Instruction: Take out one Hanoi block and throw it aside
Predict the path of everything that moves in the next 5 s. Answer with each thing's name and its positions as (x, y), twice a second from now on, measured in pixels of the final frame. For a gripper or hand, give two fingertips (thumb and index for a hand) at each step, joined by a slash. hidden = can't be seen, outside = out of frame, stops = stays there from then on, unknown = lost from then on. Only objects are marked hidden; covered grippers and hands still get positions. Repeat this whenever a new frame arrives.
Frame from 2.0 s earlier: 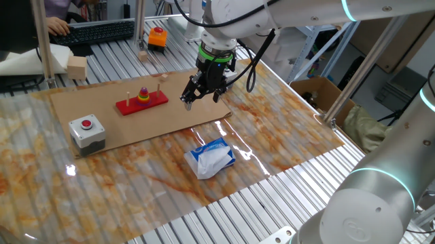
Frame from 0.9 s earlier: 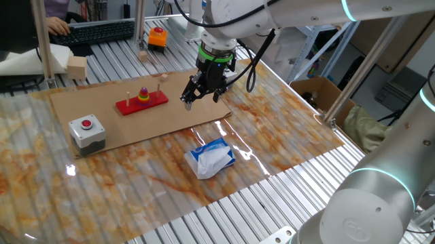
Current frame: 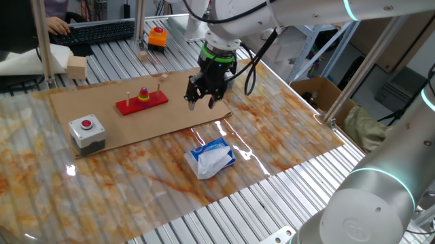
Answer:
gripper: (191, 108)/(209, 107) (193, 108)/(202, 109) (188, 106)/(195, 108) (181, 101)/(194, 103) (174, 97)/(186, 98) (171, 94)/(183, 95) (170, 93)/(182, 93) (170, 93)/(182, 93) (171, 93)/(183, 93) (169, 93)/(185, 92) (167, 94)/(185, 91)

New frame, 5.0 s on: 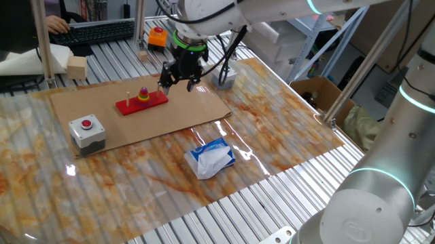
gripper: (167, 94)/(185, 91) (165, 93)/(188, 89) (164, 92)/(186, 88) (157, 86)/(179, 82) (148, 82)/(170, 79) (140, 79)/(162, 76) (135, 75)/(157, 73) (135, 75)/(157, 73) (133, 80)/(149, 78) stops

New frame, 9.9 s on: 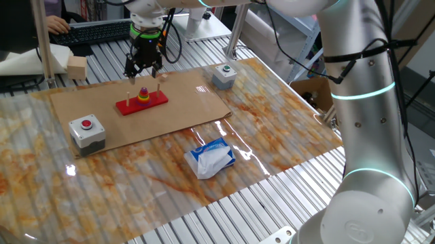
gripper: (133, 84)/(153, 77) (135, 85)/(151, 80) (139, 86)/(146, 84) stops

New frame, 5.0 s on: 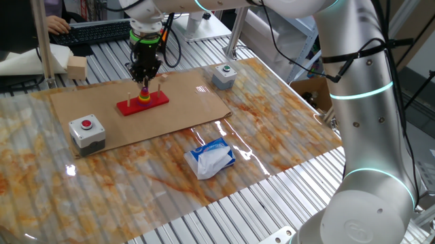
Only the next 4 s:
small purple Hanoi ring: (145, 89) (144, 89) (143, 89) (142, 89) (143, 99) (142, 105) (139, 112) (139, 119) (143, 129)
human hand: (66, 26)/(70, 30) (66, 26)/(70, 30) (66, 26)/(70, 30) (66, 26)/(70, 30) (66, 26)/(70, 30) (66, 26)/(70, 30) (66, 26)/(70, 30) (68, 24)/(73, 28) (77, 16)/(83, 19)
gripper: (142, 88)/(145, 87) (142, 87)/(145, 86) (140, 87)/(143, 86) (139, 88)/(142, 87) (139, 96)/(143, 94) (140, 101)/(144, 99) (141, 102)/(144, 101) (136, 103)/(149, 98) (133, 99)/(160, 91)

